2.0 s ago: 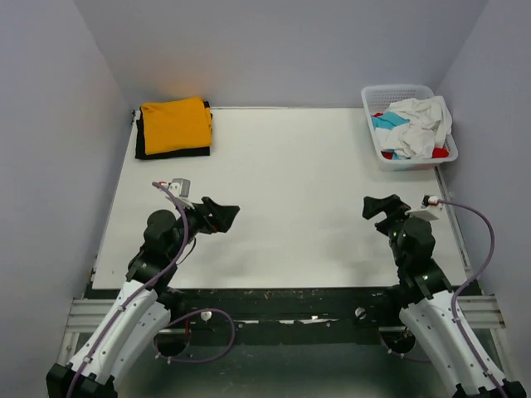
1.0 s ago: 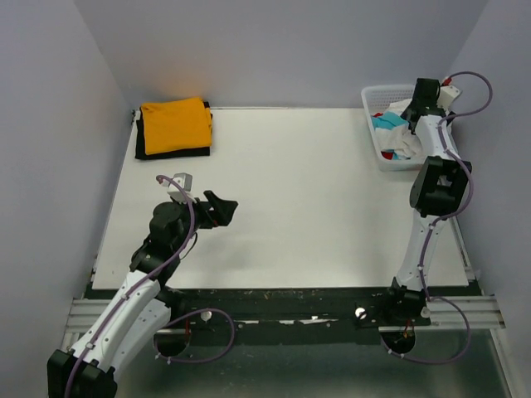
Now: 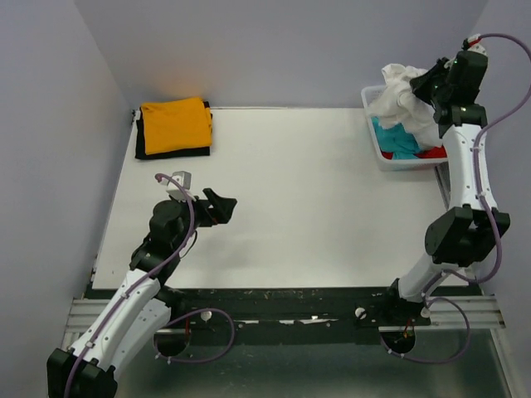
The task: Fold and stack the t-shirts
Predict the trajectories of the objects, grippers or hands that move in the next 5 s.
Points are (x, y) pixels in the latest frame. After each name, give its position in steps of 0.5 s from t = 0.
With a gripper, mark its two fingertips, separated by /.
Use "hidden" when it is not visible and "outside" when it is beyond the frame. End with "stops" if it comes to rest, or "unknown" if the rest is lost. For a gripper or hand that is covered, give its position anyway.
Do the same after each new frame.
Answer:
white t-shirt: (408, 104) (323, 118) (297, 205) (295, 208) (295, 208) (295, 208) (291, 209) (285, 194) (274, 155) (275, 182) (281, 207)
robot's left gripper: (211, 200)/(235, 199) (209, 201)/(233, 199) (203, 207)/(227, 201) (232, 196)/(255, 189) (238, 200)/(260, 192) (252, 199)/(252, 199) (251, 201)/(252, 200) (223, 162)/(224, 162) (146, 156)/(147, 157) (152, 162)/(153, 162) (177, 179)/(203, 166)
robot's right gripper: (413, 82)/(414, 83) (335, 75)/(335, 75) (336, 169)/(359, 179) (345, 182)/(371, 192) (316, 191)/(342, 194) (300, 182)/(325, 184) (312, 191)/(317, 191) (348, 156)/(350, 157) (401, 89)/(403, 89) (397, 81)/(398, 80) (288, 142)/(311, 138)

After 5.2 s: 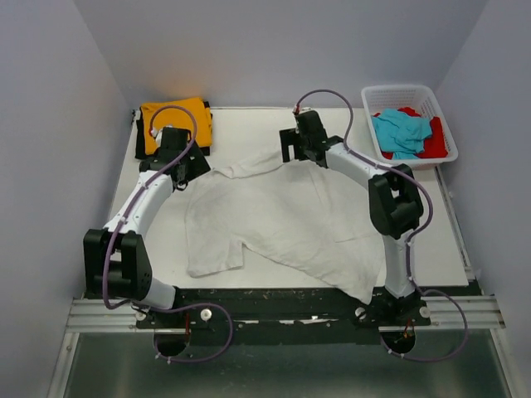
robot's left gripper: (177, 182)/(203, 169) (227, 200)/(251, 191) (232, 222)/(253, 211) (227, 218)/(247, 205) (223, 225)/(243, 212) (217, 245)/(235, 230) (212, 240)/(232, 227) (248, 173)/(273, 167) (277, 161)/(298, 161) (271, 160)/(293, 154) (263, 170)/(285, 163)
robot's right gripper: (285, 155)/(309, 150) (315, 195)/(341, 198) (329, 229)/(344, 231) (341, 232)/(342, 232) (350, 212)/(351, 212) (378, 160)/(379, 160) (354, 152)/(381, 162) (309, 203)/(332, 210) (313, 209)/(336, 217) (314, 208)/(338, 216) (321, 209)/(346, 217)

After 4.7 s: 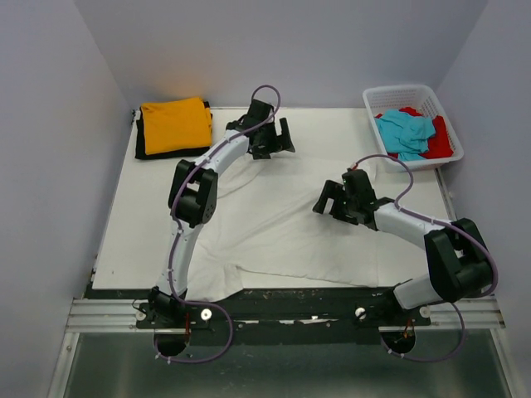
white t-shirt: (282, 220) (287, 221) (290, 222) (291, 223) stops
robot's left gripper: (270, 157)/(292, 149) (251, 182)/(275, 178) (229, 186)/(252, 186) (228, 194)/(245, 198) (232, 199)/(241, 202) (240, 209)/(244, 210) (243, 197)/(243, 197) (196, 165)/(203, 162) (229, 161)/(251, 152) (269, 163)/(288, 156) (252, 135)/(270, 123)
robot's right gripper: (315, 208)/(339, 216) (325, 210)/(350, 218) (329, 211)/(355, 219) (330, 212)/(356, 220) (331, 214)/(357, 221) (335, 217)/(361, 224) (340, 220)/(367, 227) (340, 220)/(367, 227) (340, 221)/(367, 227) (340, 220)/(367, 227) (341, 215)/(369, 223)

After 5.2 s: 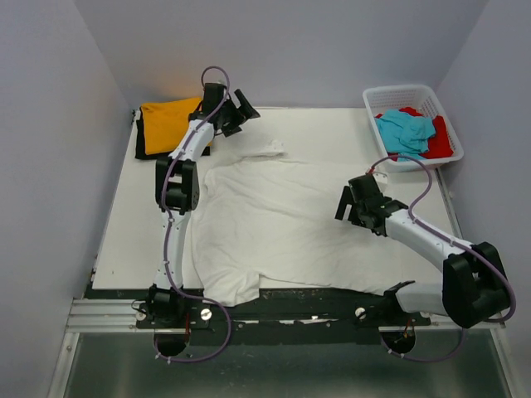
white t-shirt: (294, 226) (292, 225) (291, 224) (288, 214) (288, 211) (287, 212) (287, 211) (287, 206) (287, 198) stops
robot's left gripper: (241, 128)/(258, 115) (229, 144)/(251, 132) (229, 225)/(250, 212) (233, 226)/(254, 215) (234, 224)/(255, 214) (228, 227)/(250, 216) (221, 214)/(245, 202) (221, 206)/(243, 193) (221, 194)/(243, 181) (229, 228)/(257, 223) (226, 295)/(252, 297)
robot's right gripper: (342, 214)/(369, 221) (292, 184)/(315, 187) (253, 164)/(274, 167) (237, 144)/(257, 147) (215, 133)/(232, 135) (221, 133)/(241, 131) (285, 179)/(311, 180) (314, 186)/(339, 192) (315, 176)/(340, 183) (334, 176)/(358, 187) (340, 182)/(364, 195)

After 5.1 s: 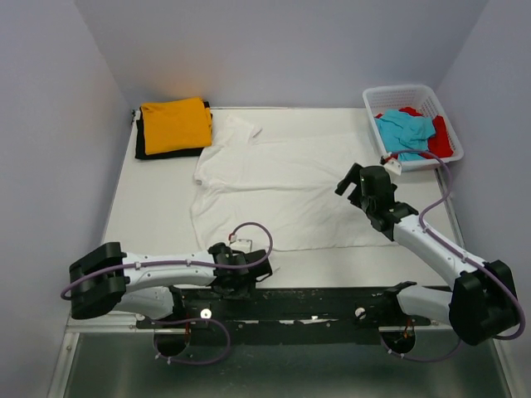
white t-shirt: (287, 197) (287, 197) (287, 197) (287, 197) (286, 198) (285, 200) (284, 202) (284, 203) (286, 196) (287, 186) (287, 183)
robot's left gripper: (229, 297)/(247, 298) (227, 290)/(242, 289) (237, 279)/(238, 279) (238, 279)/(239, 279) (239, 278)/(240, 278) (239, 276)/(240, 276) (239, 284)/(240, 284) (244, 289)/(245, 289) (248, 226)/(249, 226) (234, 189)/(234, 189) (230, 173)/(239, 170)
robot's right gripper: (341, 184)/(365, 197) (344, 186)/(368, 200) (347, 190)/(371, 205) (374, 223)/(392, 246) (380, 233)/(389, 249) (385, 237)/(385, 237) (386, 233)/(386, 233) (383, 238)/(383, 239) (378, 211)/(378, 211) (383, 196)/(383, 196) (378, 190)/(381, 192)

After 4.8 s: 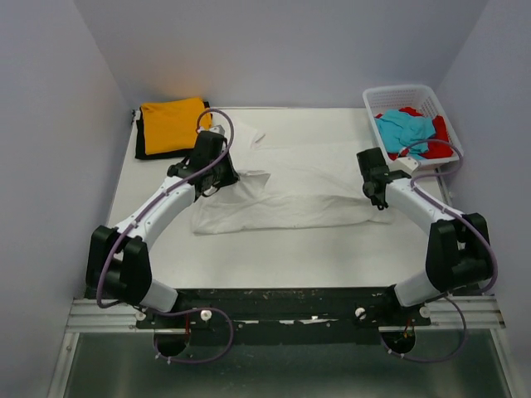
white t-shirt: (287, 183) (287, 182) (287, 182) (286, 192) (284, 205) (283, 217) (281, 220) (279, 222) (282, 229) (287, 238) (287, 238)
robot's left gripper: (236, 177)/(237, 177) (220, 165)/(246, 157) (234, 206)/(255, 196) (231, 216)/(253, 205) (226, 232)/(248, 221) (223, 258)/(246, 247) (223, 249)/(247, 239) (246, 240)/(269, 232) (252, 255)/(275, 248) (243, 256)/(266, 248) (228, 176)/(252, 163)
robot's right gripper: (383, 197)/(383, 197) (367, 176)/(387, 190) (342, 196)/(366, 208) (355, 197)/(377, 213) (365, 211)/(385, 231) (370, 225)/(386, 249) (355, 220)/(371, 241) (327, 222)/(346, 238) (339, 237)/(359, 256) (341, 239)/(361, 258) (346, 213)/(367, 231)

